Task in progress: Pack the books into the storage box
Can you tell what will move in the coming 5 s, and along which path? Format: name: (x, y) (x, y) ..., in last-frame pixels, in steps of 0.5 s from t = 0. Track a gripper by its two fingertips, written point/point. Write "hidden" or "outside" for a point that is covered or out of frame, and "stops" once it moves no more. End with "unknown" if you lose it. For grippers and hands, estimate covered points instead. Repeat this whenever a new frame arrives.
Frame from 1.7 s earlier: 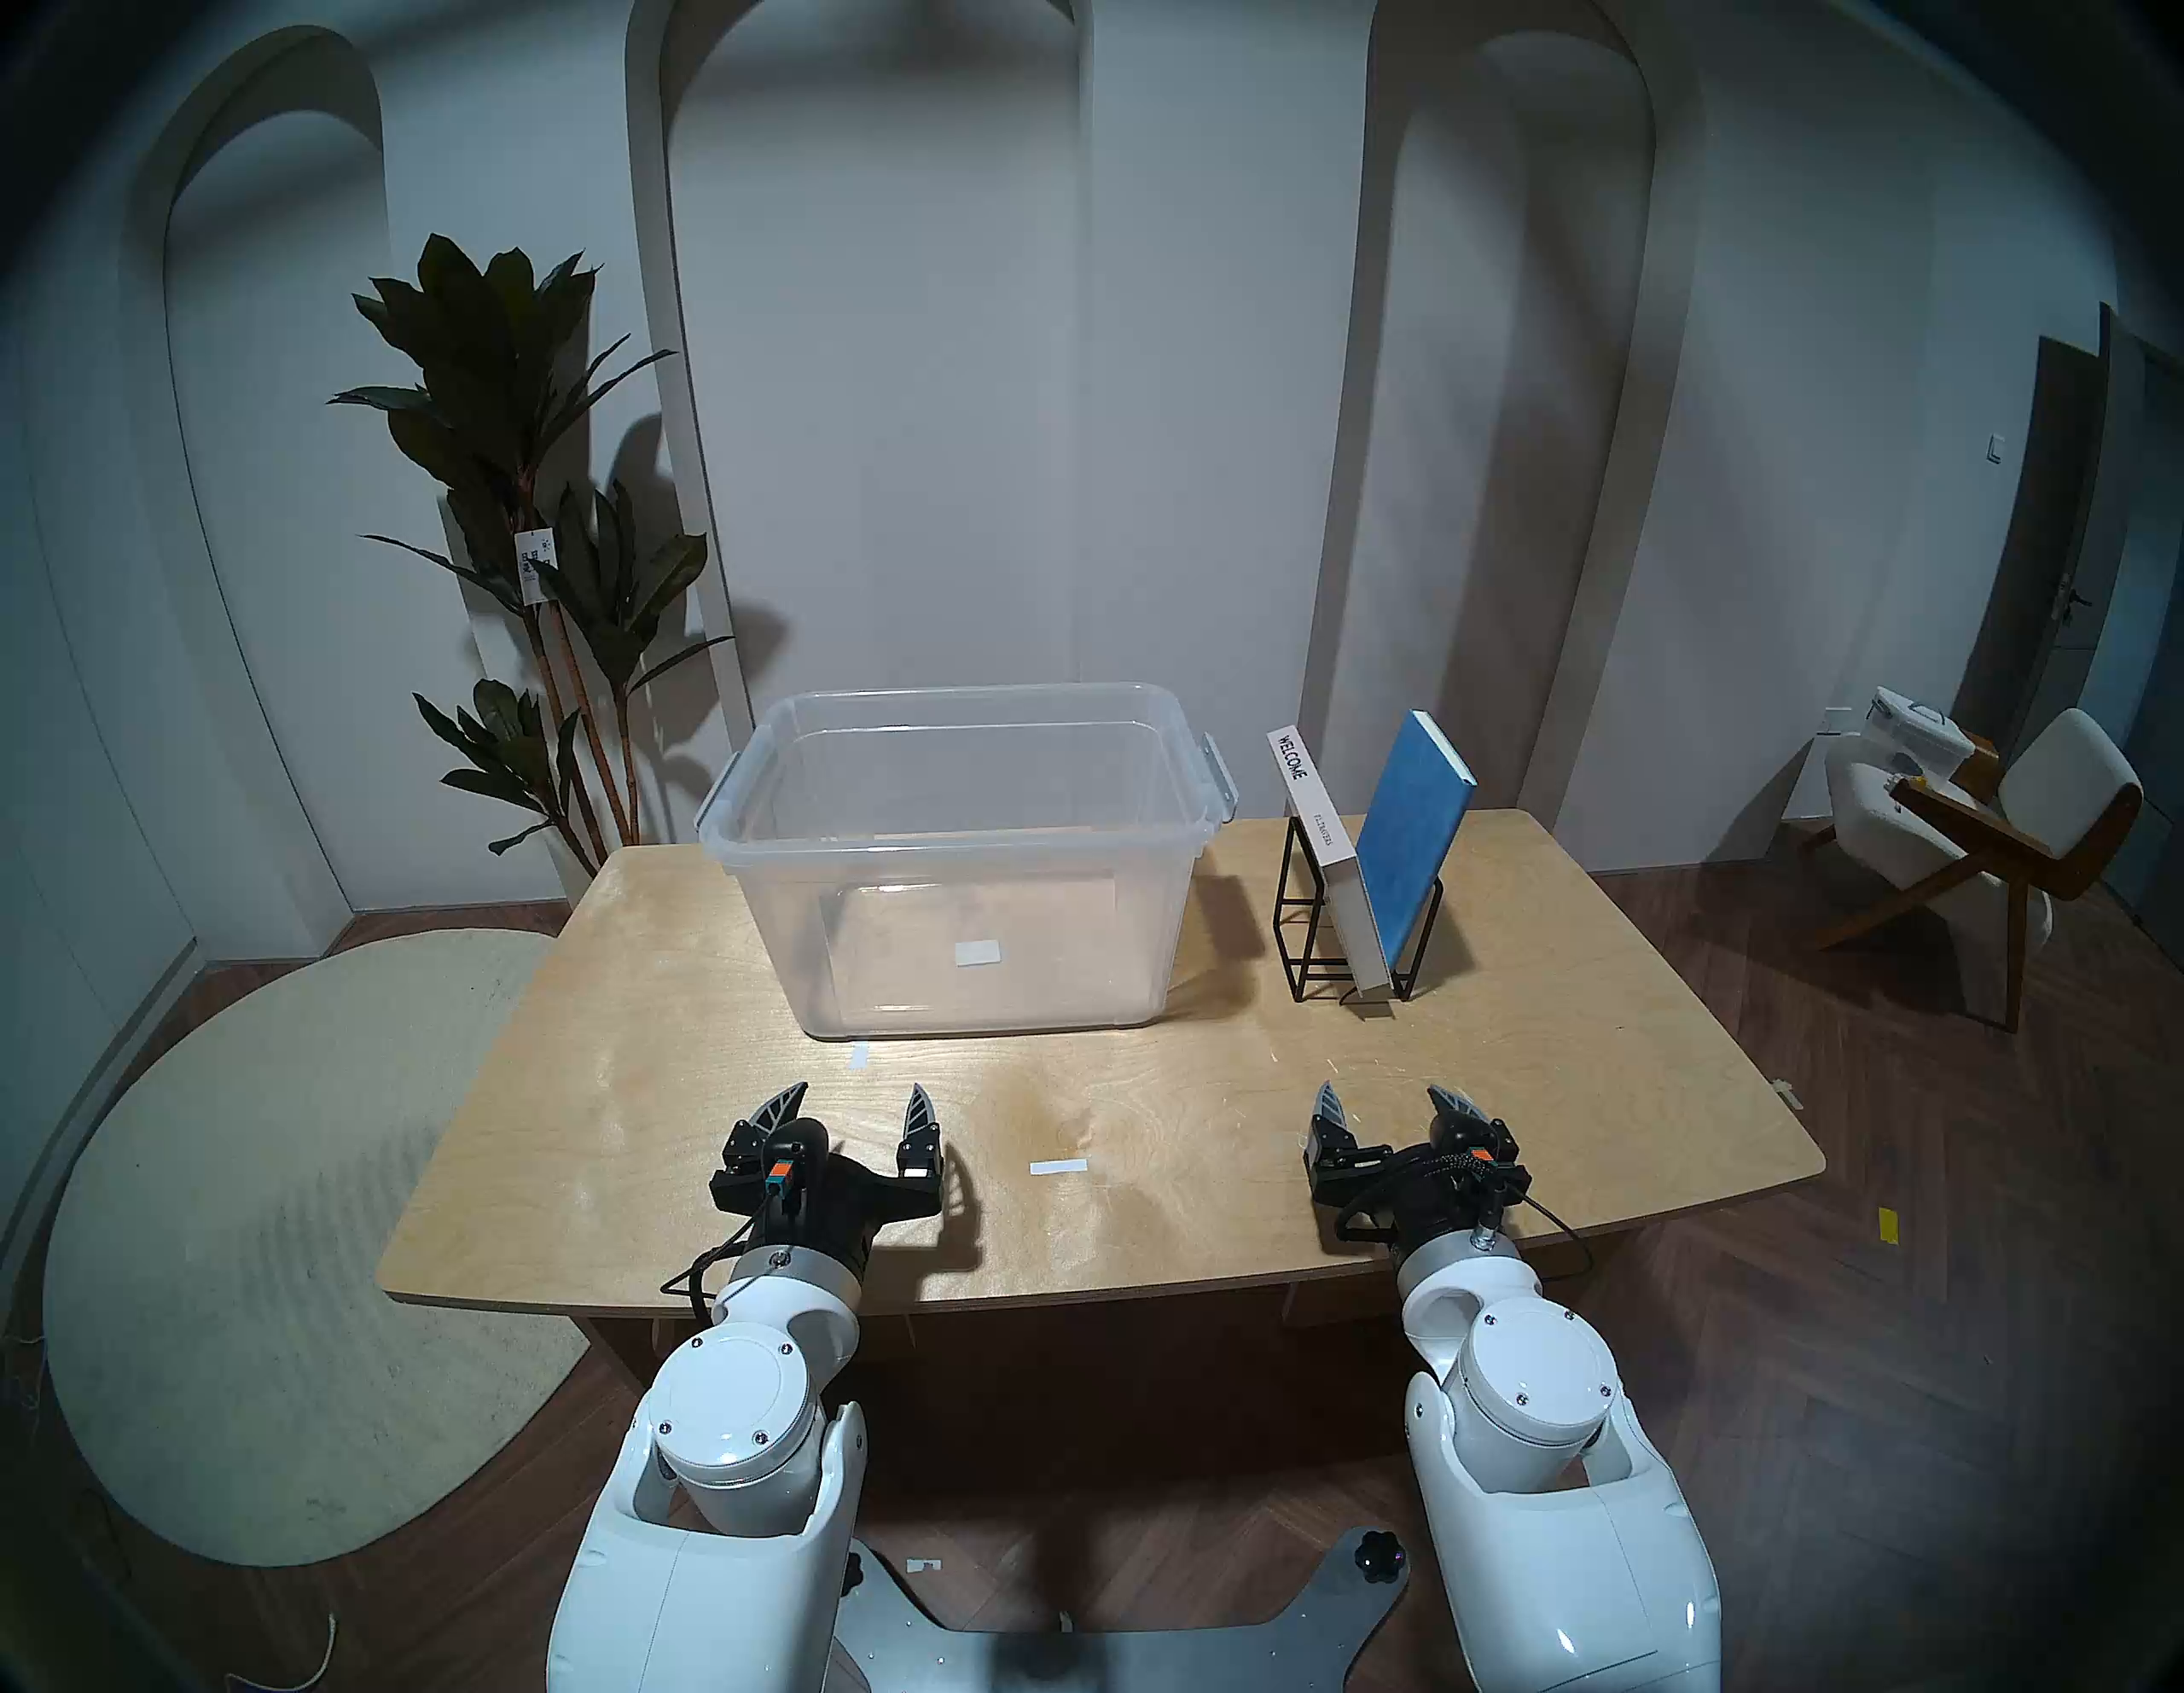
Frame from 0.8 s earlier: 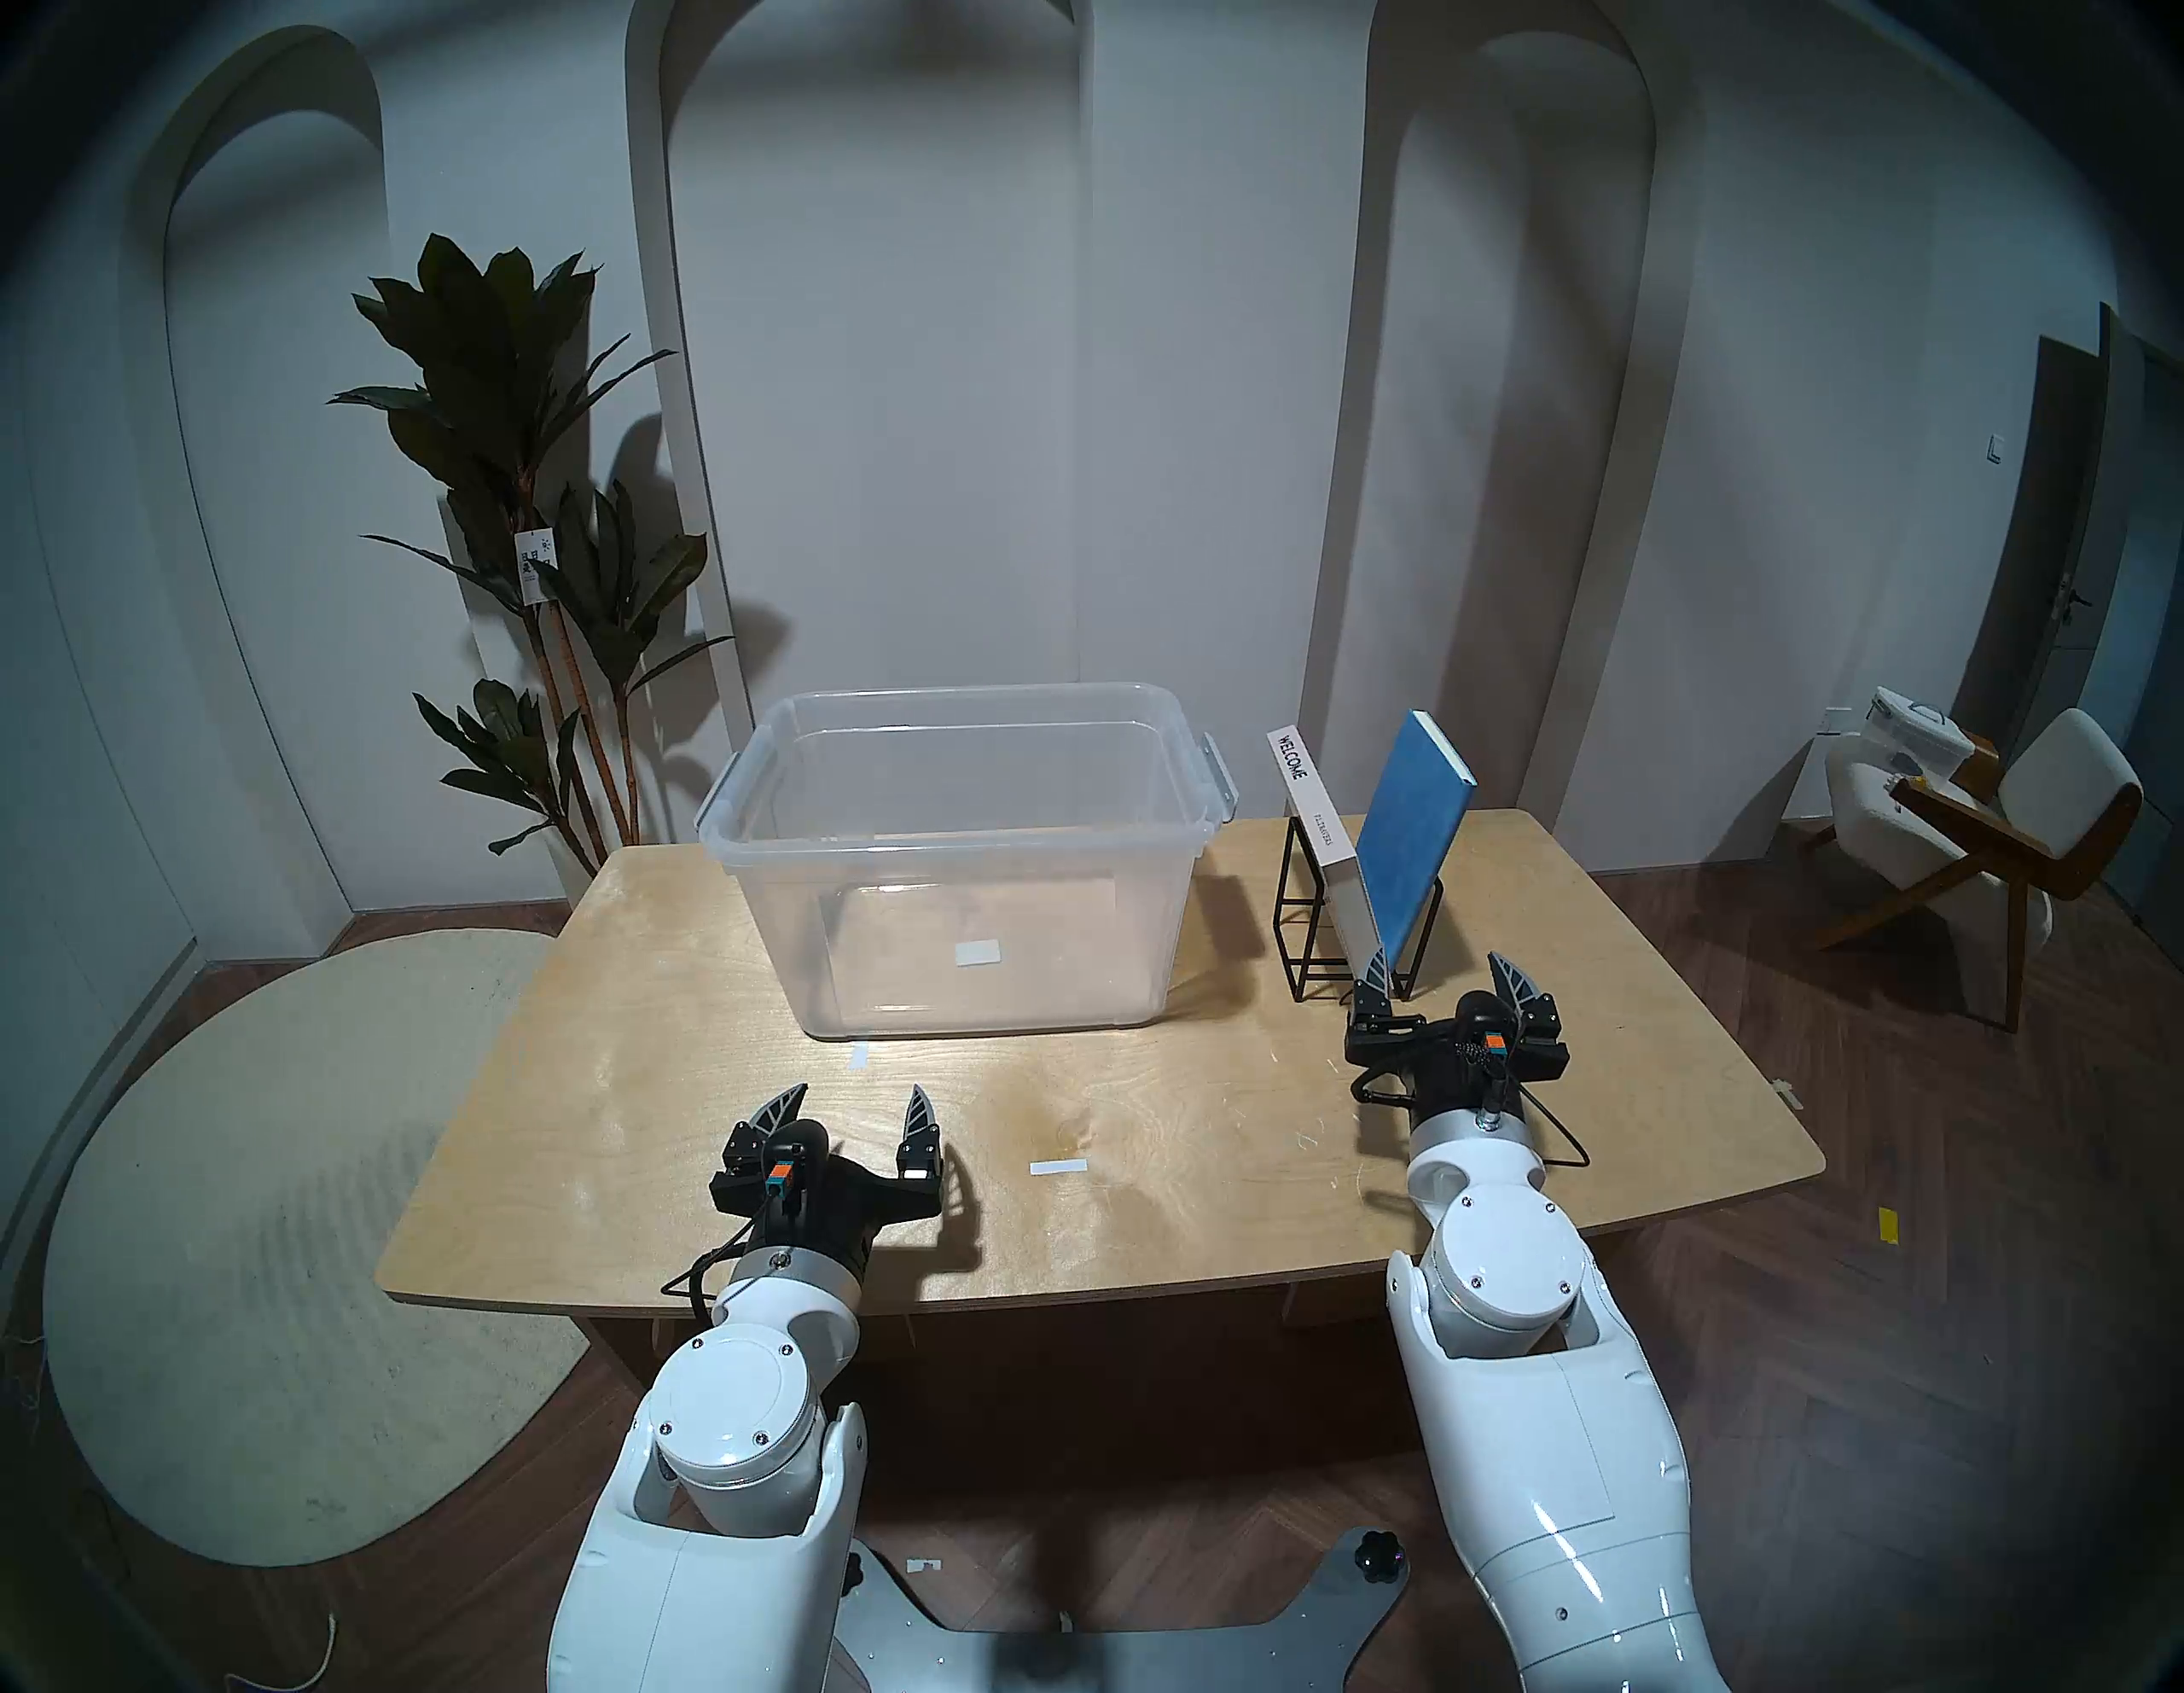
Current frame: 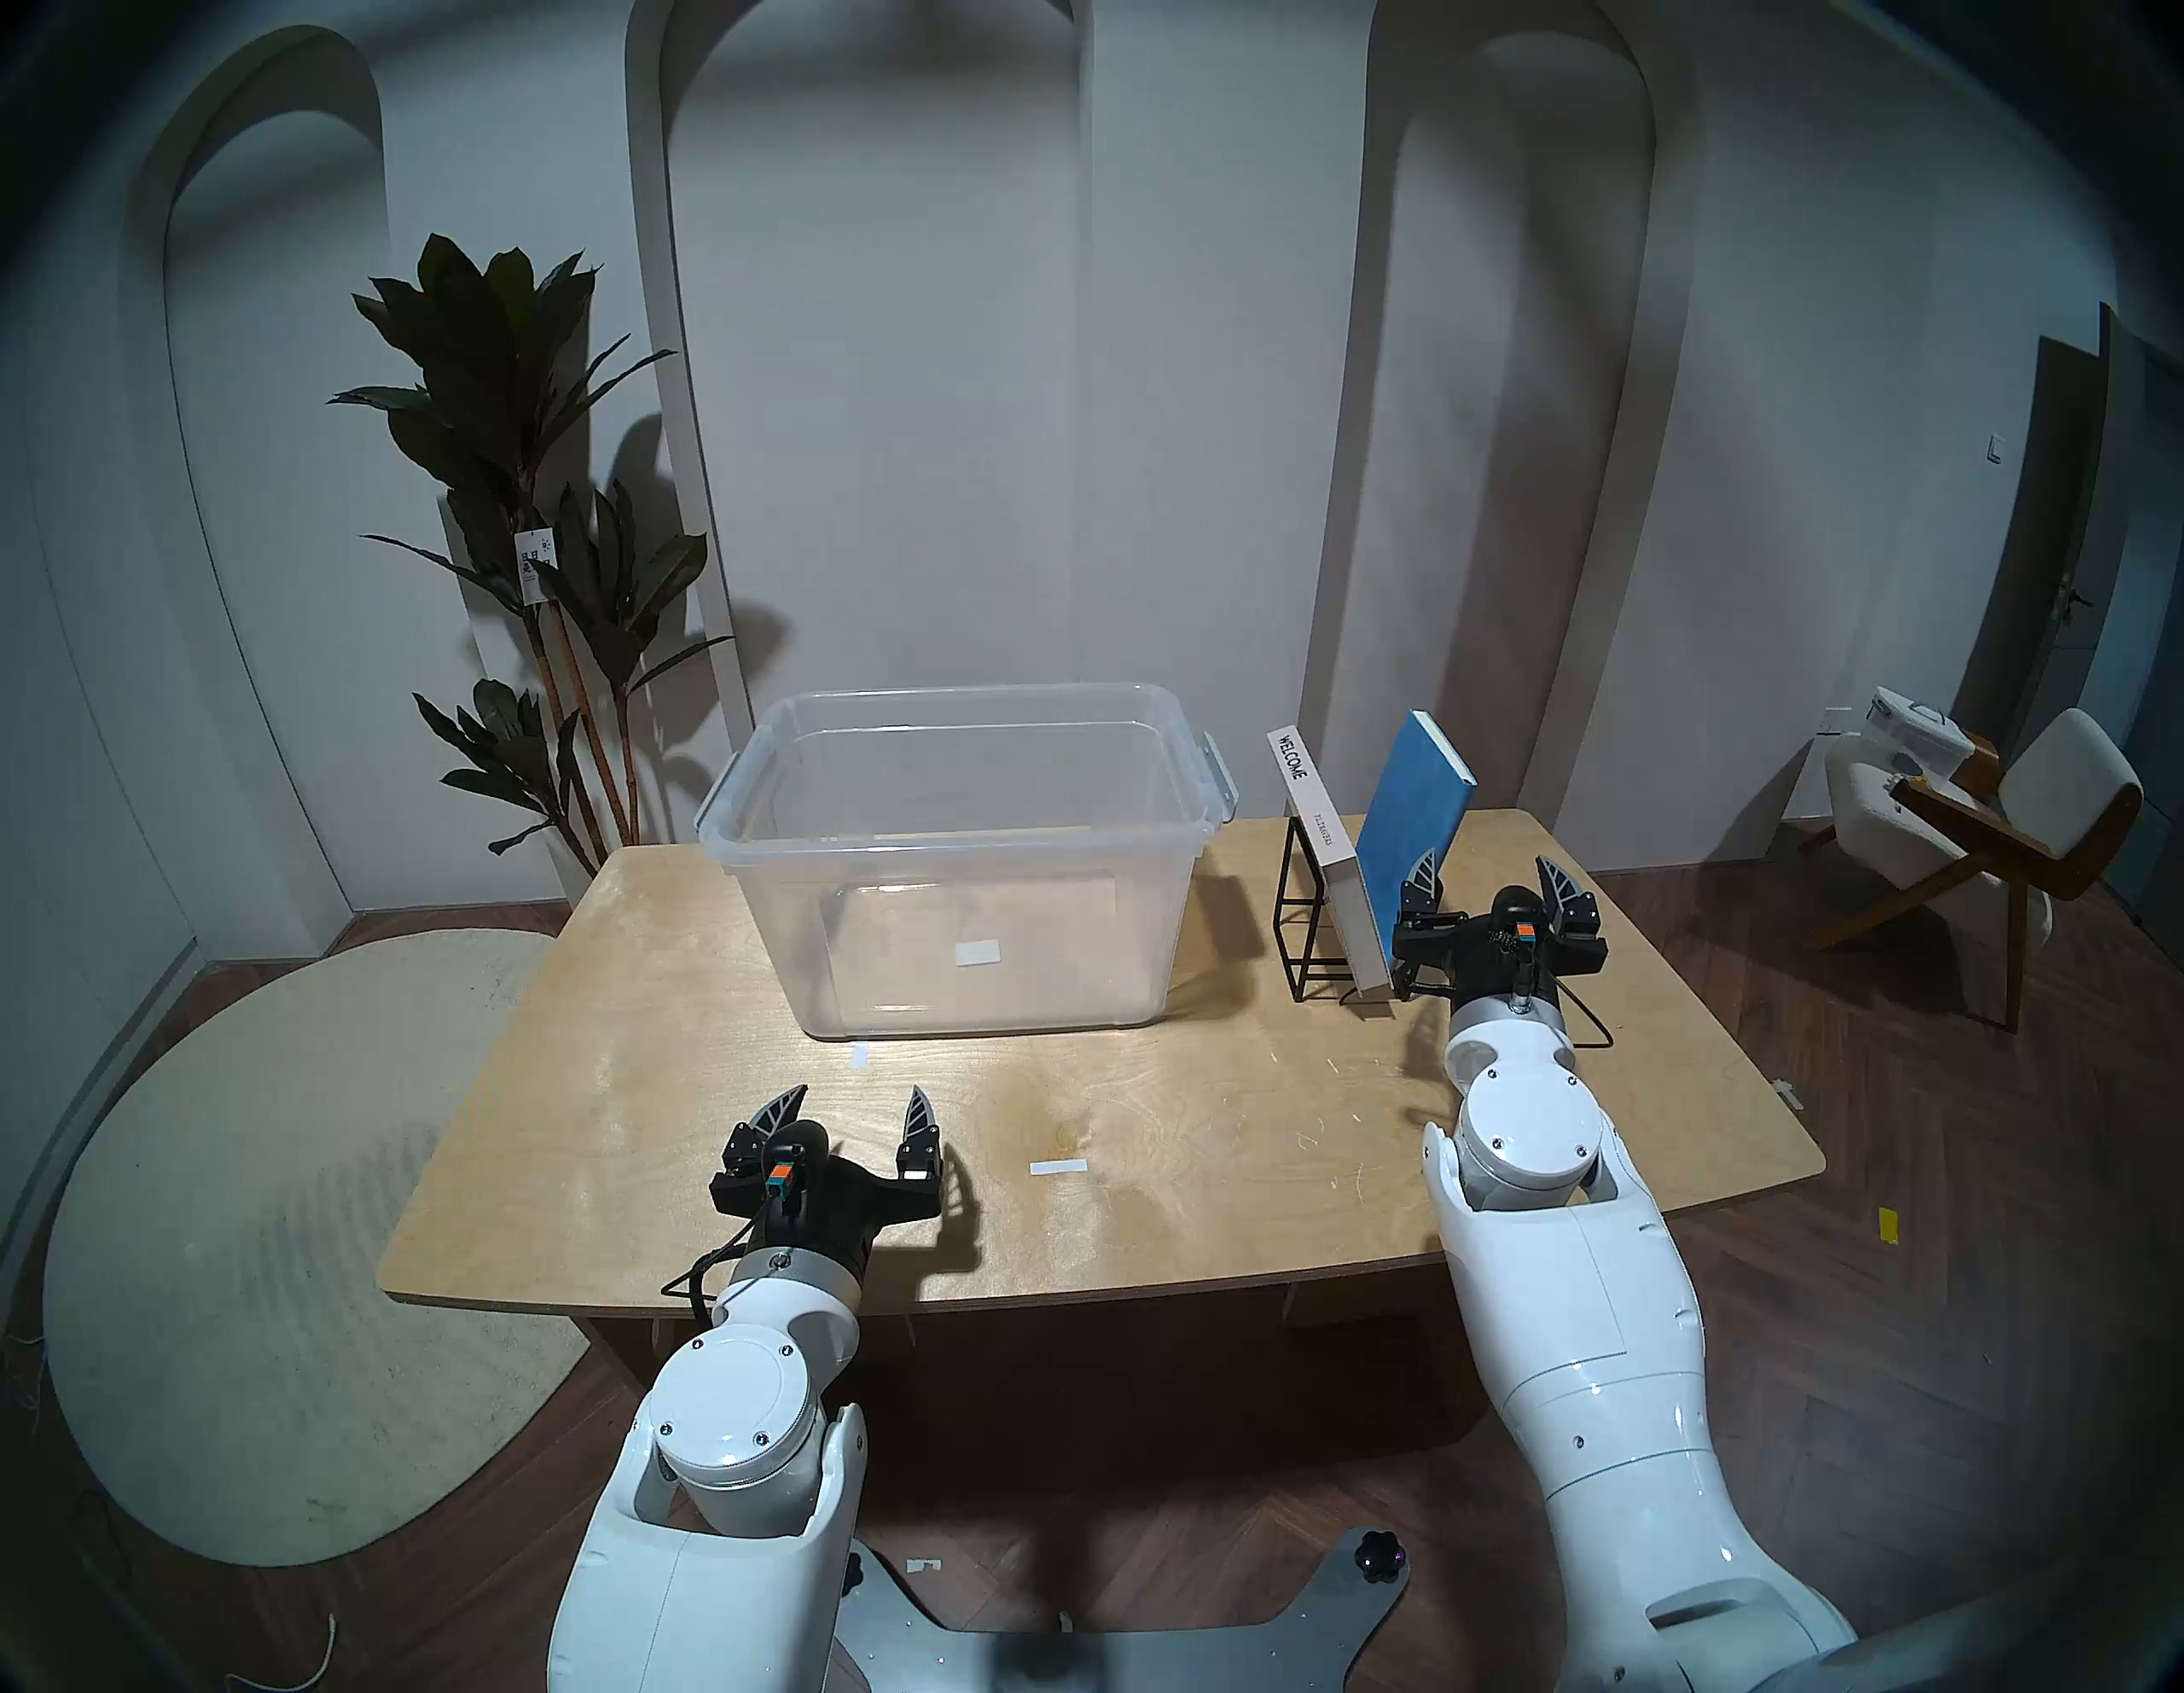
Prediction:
blue book: (1409, 836) (1409, 836) (1411, 834) (1417, 814) (1401, 704) (1371, 540) (1239, 483) (1122, 534) (1132, 630) (1124, 683) (1084, 691)
robot's right gripper: (1519, 852)/(1420, 847) (1479, 829)/(1386, 836) (1463, 805)/(1374, 816) (1419, 794)/(1397, 796) (1434, 702)/(1420, 702) (1407, 550)/(1392, 550) (1208, 445)/(1193, 451) (1109, 488)/(1098, 500) (1091, 604)/(1083, 616) (1070, 659)/(1064, 671) (1015, 631)/(1010, 644)

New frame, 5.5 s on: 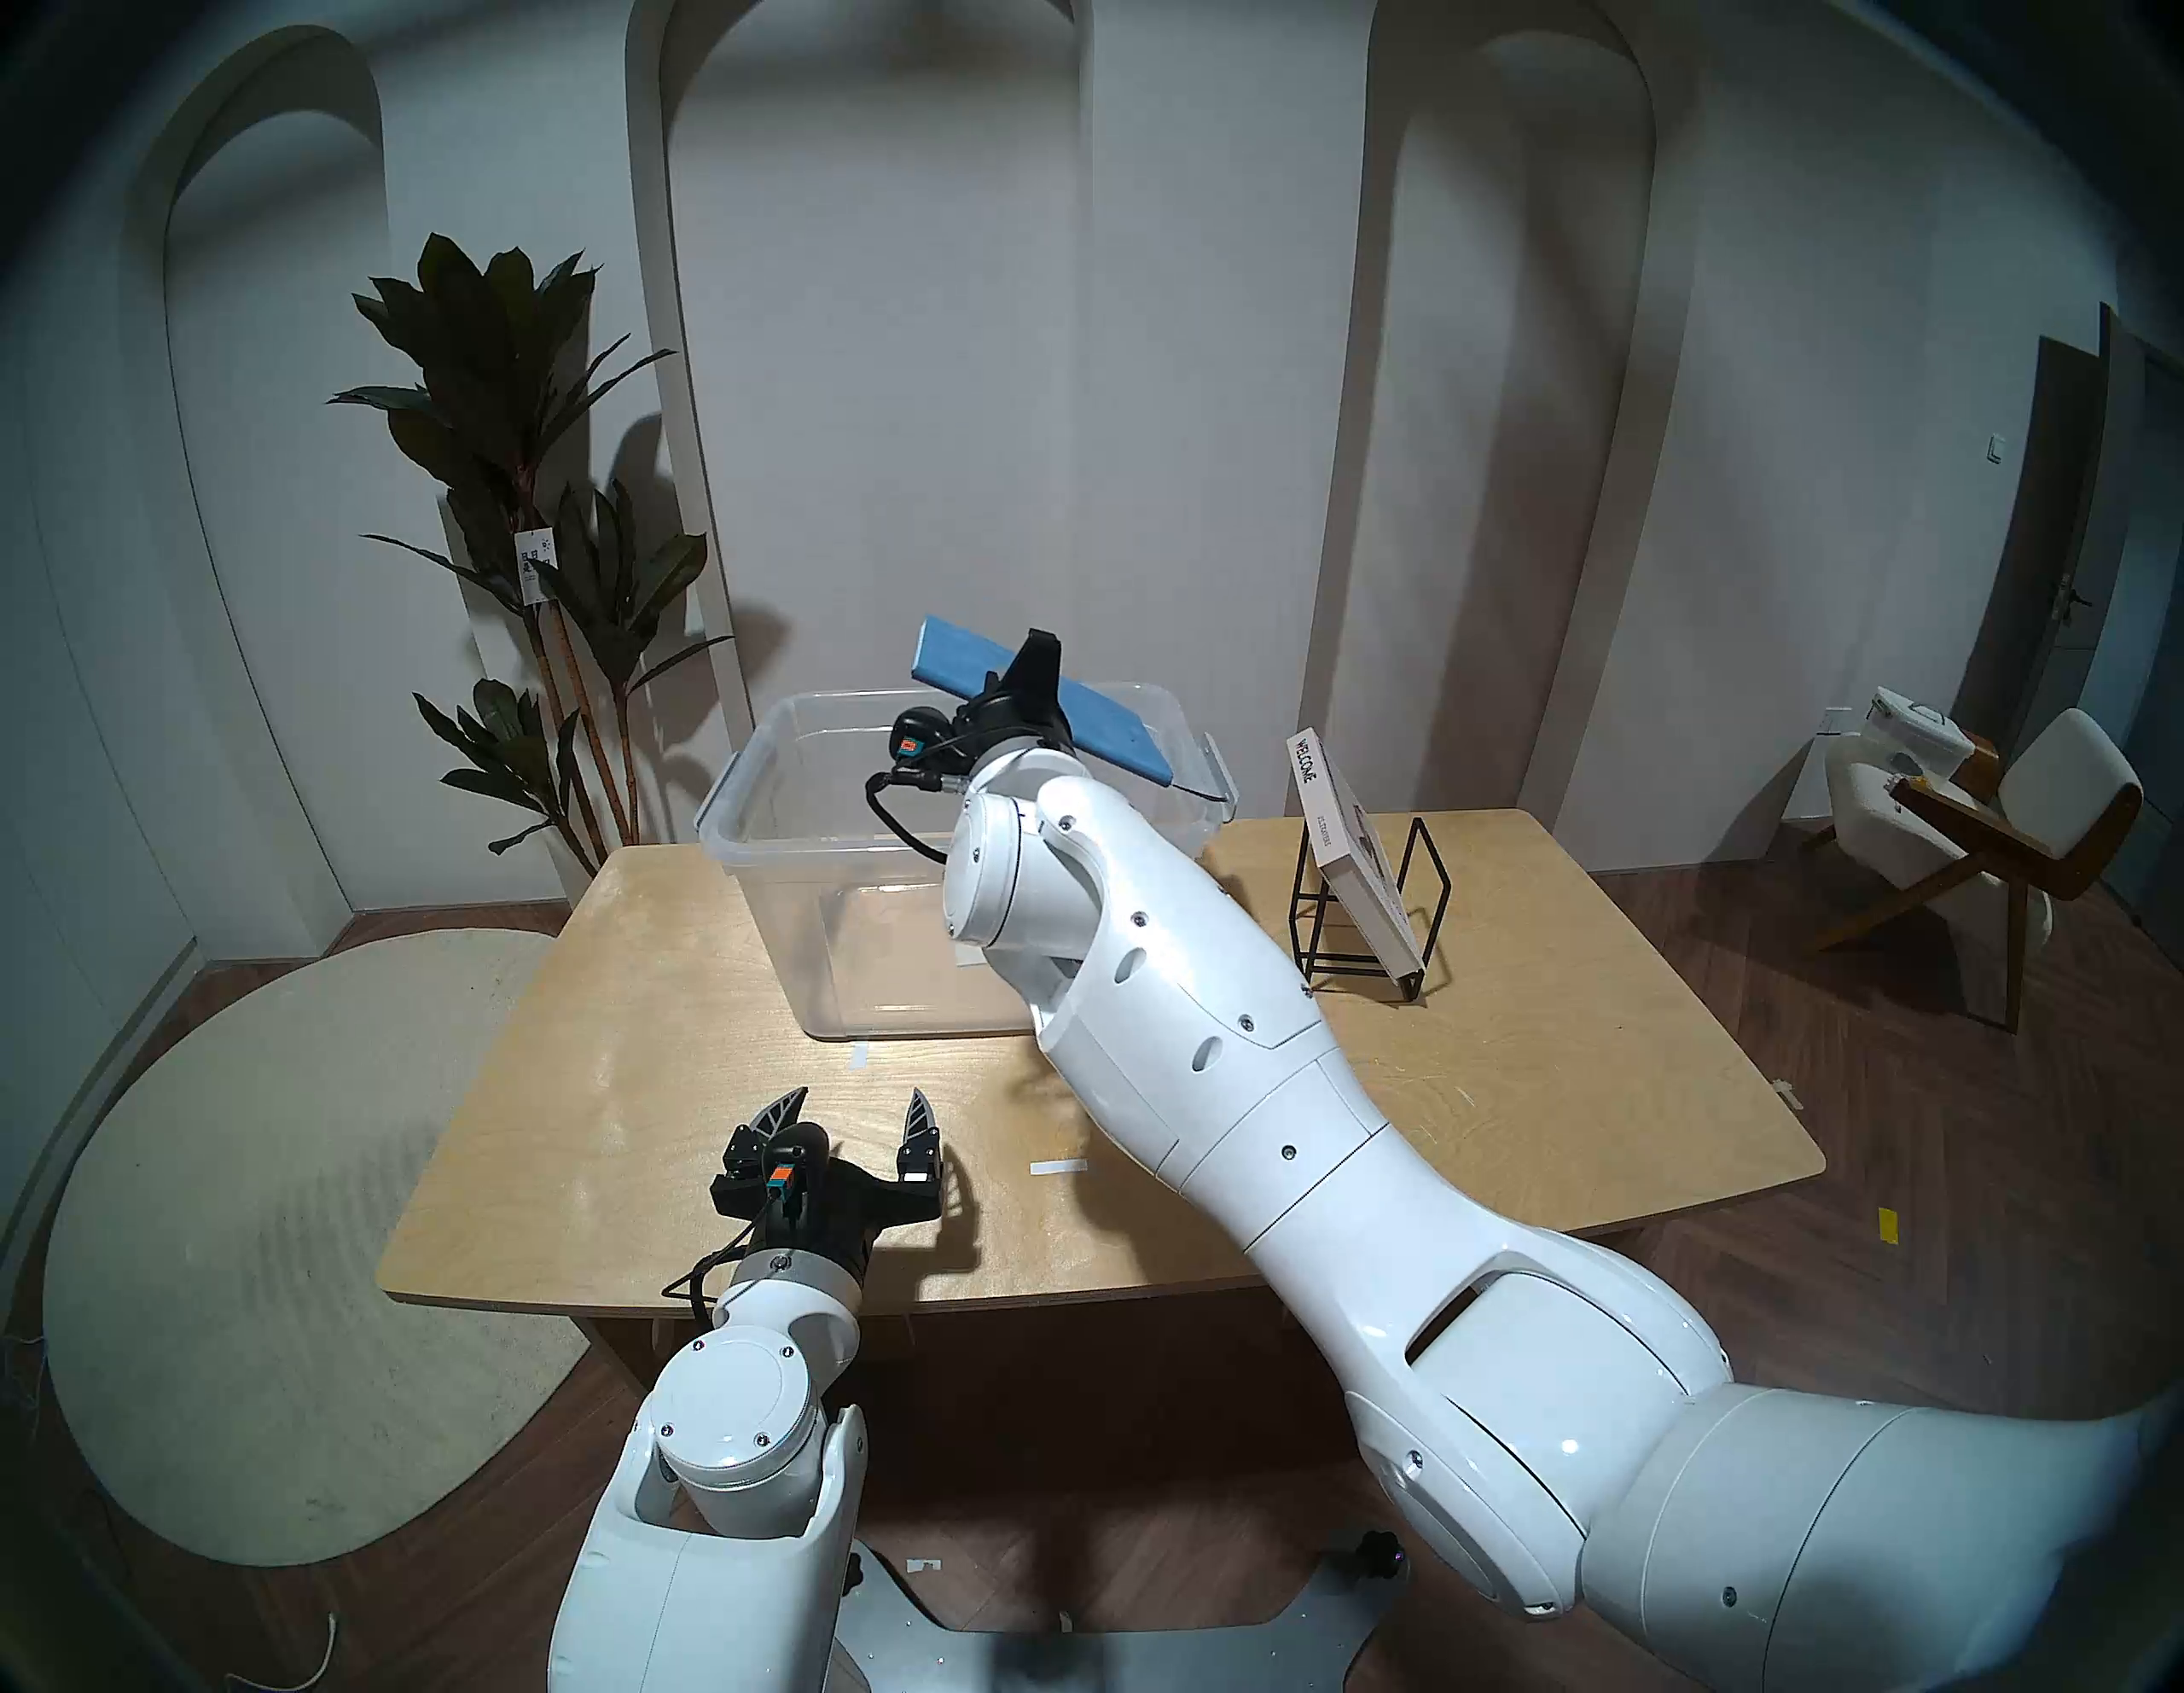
blue book: (1044, 700) (1027, 718) (1033, 816) (1042, 934) stops
robot's left gripper: (798, 1096)/(903, 1097) (798, 1096)/(903, 1097) (797, 1096)/(902, 1097) (798, 1097)/(903, 1097) (798, 1097)/(903, 1098) (840, 1077)/(944, 1081) (929, 1040)/(1032, 1057) (1051, 1034)/(1149, 1070) (1136, 993)/(1231, 1038) (1205, 988)/(1296, 1035) (1240, 963)/(1331, 1003)
robot's right gripper: (982, 672)/(978, 684) (964, 681)/(961, 693) (986, 633)/(960, 712) (1028, 511)/(972, 602) (1191, 481)/(1106, 555) (1522, 558)/(1417, 605) (1776, 760)/(1667, 787) (1890, 886)/(1779, 889) (1850, 971)/(1745, 977) (1871, 979)/(1772, 995) (1866, 949)/(1768, 971)

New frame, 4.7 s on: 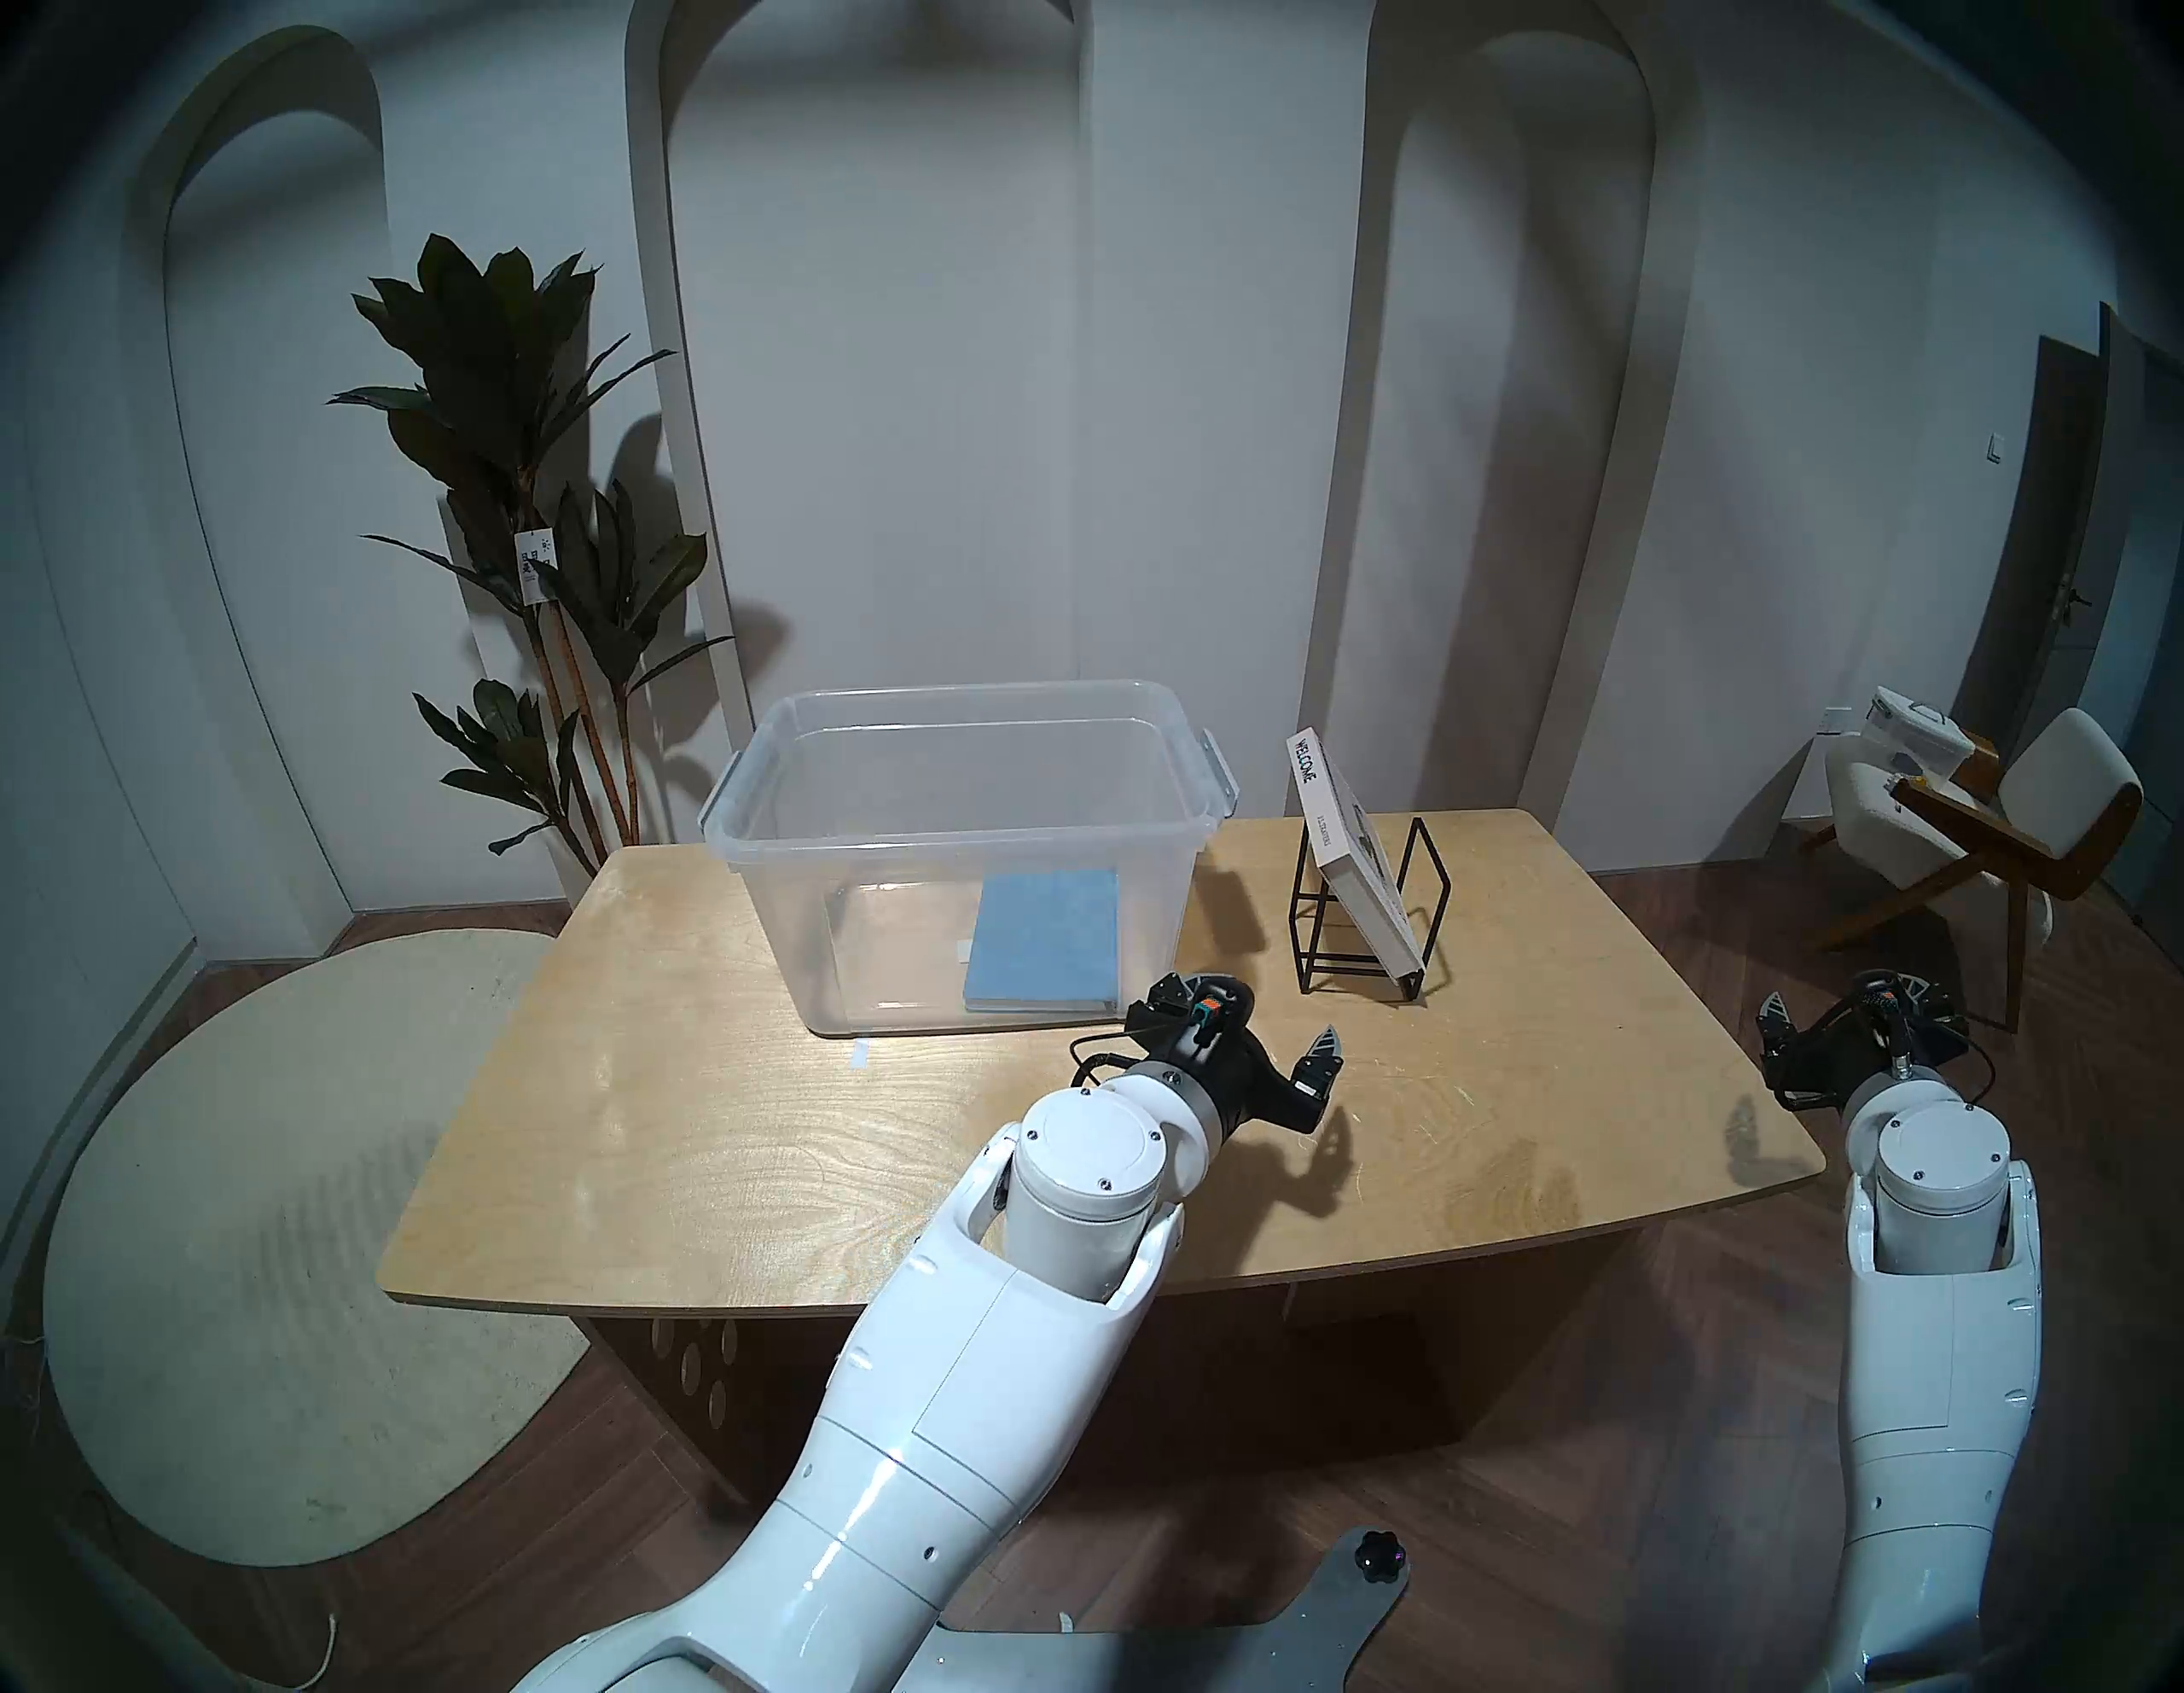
robot's left gripper: (1225, 983)/(1316, 1028) (1257, 944)/(1350, 979) (1300, 948)/(1392, 963) (1351, 943)/(1440, 939) (1356, 927)/(1442, 909) (1329, 943)/(1417, 931) (1305, 928)/(1392, 917) (1306, 911)/(1394, 903) (1317, 904)/(1405, 897) (1317, 867)/(1406, 862) (1280, 878)/(1366, 868)
robot's right gripper: (1869, 967)/(1770, 986) (1865, 939)/(1767, 963) (1862, 933)/(1765, 959) (1860, 967)/(1765, 993) (1855, 944)/(1760, 974) (1838, 934)/(1742, 966) stops

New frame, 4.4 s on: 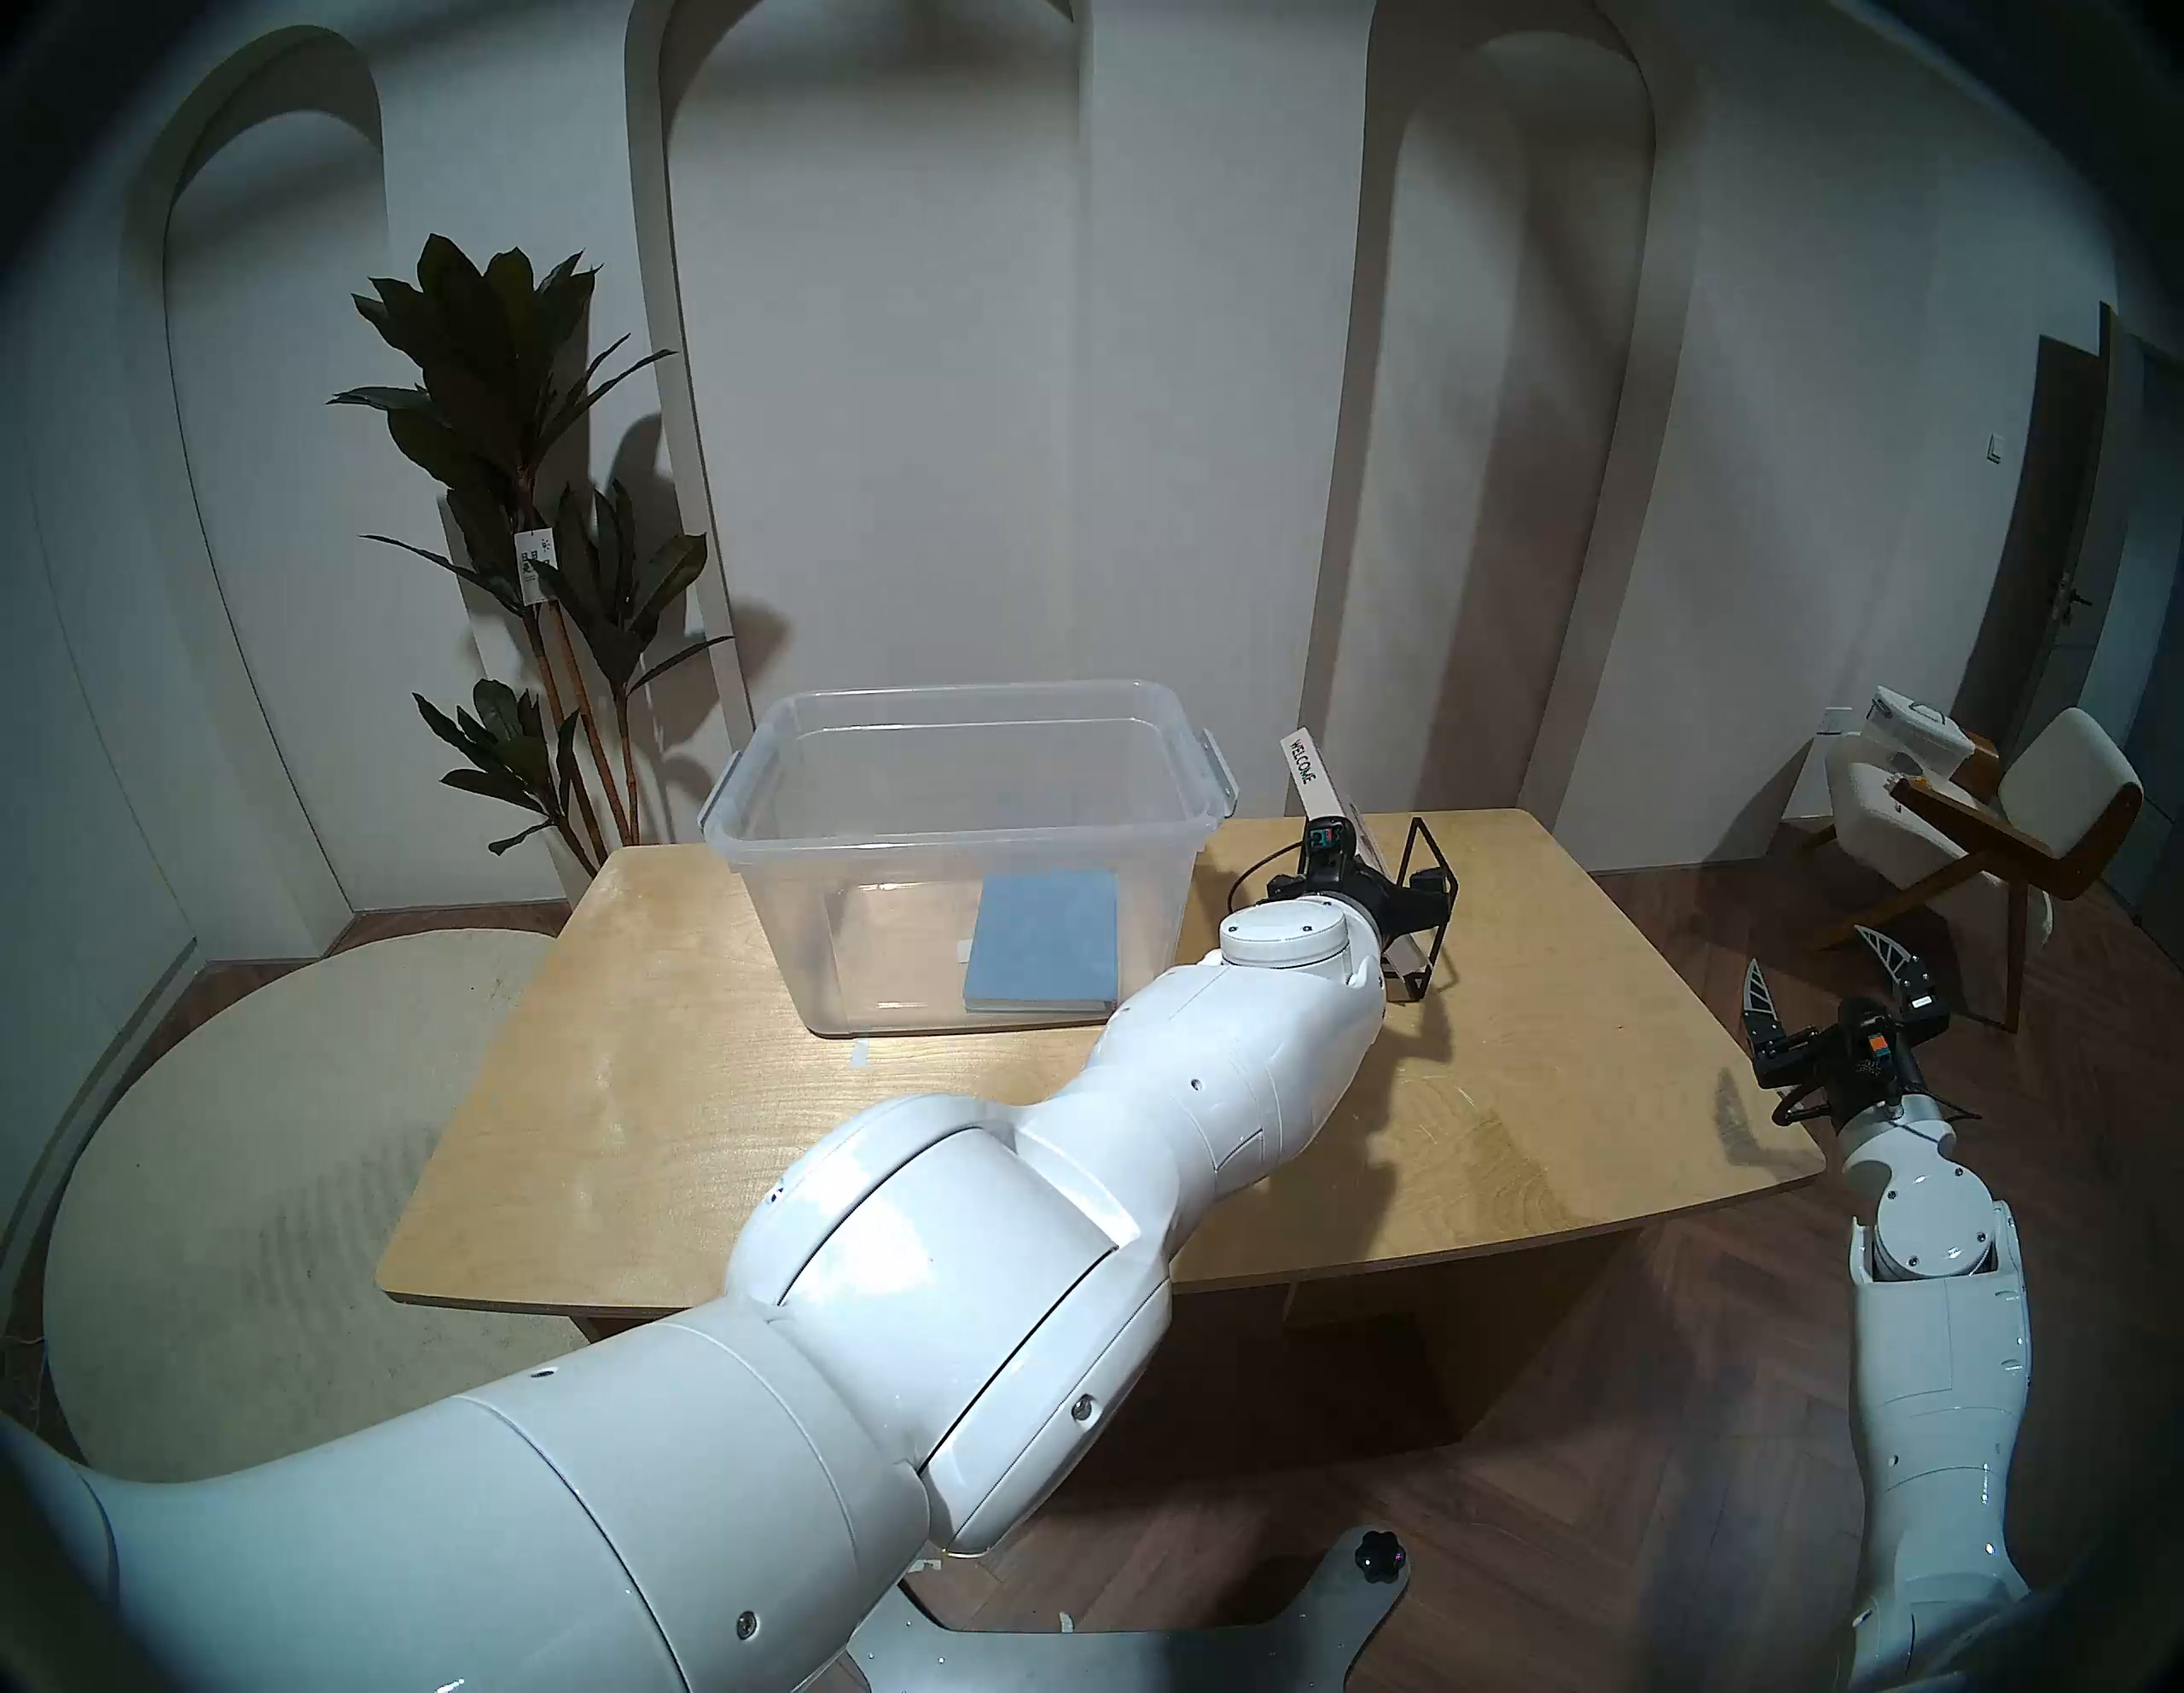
white WELCOME book: (1351, 860) (1355, 858) (1359, 855) (1362, 853) (1355, 857) (1355, 857) (1355, 857) (1355, 857) (1357, 854) (1364, 840) (1381, 768)
robot's left gripper: (1321, 874)/(1410, 870) (1283, 874)/(1370, 865) (1293, 868)/(1364, 859) (1321, 860)/(1347, 859) (1315, 868)/(1362, 868) (1297, 893)/(1383, 892) (1297, 899)/(1382, 886) (1295, 864)/(1382, 858) (1288, 841)/(1376, 840) (1325, 837)/(1352, 837) (1346, 770)/(1374, 771)

